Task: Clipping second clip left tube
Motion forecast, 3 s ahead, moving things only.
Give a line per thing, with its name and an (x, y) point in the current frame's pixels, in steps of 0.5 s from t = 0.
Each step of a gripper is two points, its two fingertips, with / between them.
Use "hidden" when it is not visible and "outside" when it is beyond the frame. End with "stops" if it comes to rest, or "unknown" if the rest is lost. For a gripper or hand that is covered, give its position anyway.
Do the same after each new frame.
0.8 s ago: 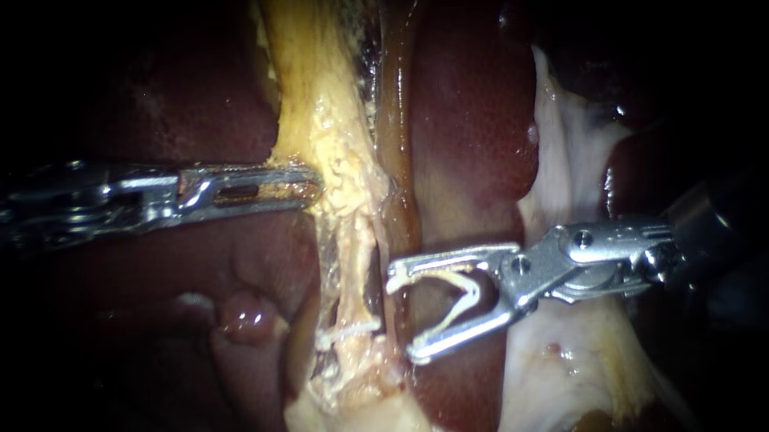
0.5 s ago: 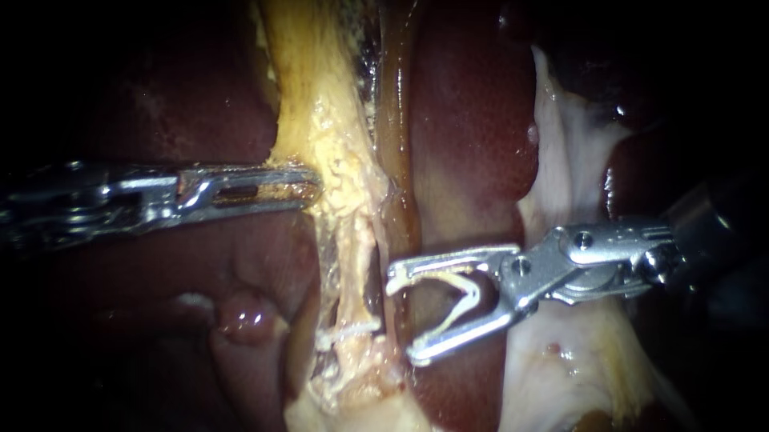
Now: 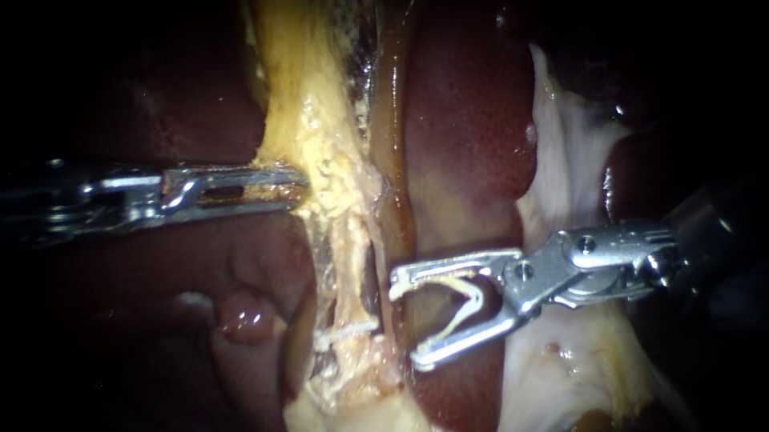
white surgical clip: (447, 306) (406, 311) (388, 304) (370, 306) (350, 318) (335, 327) (327, 332)
yellow gallbladder tissue: (314, 110) (297, 112) (289, 114) stops
left gripper: (306, 181)/(304, 198) (281, 185)/(277, 201) (268, 186)/(265, 205) stops
right gripper: (394, 275)/(415, 362) (362, 283)/(374, 358) (351, 276)/(357, 343) (342, 278)/(337, 342) (323, 297)/(316, 349) (302, 321)/(301, 352) (290, 335)/(292, 354)

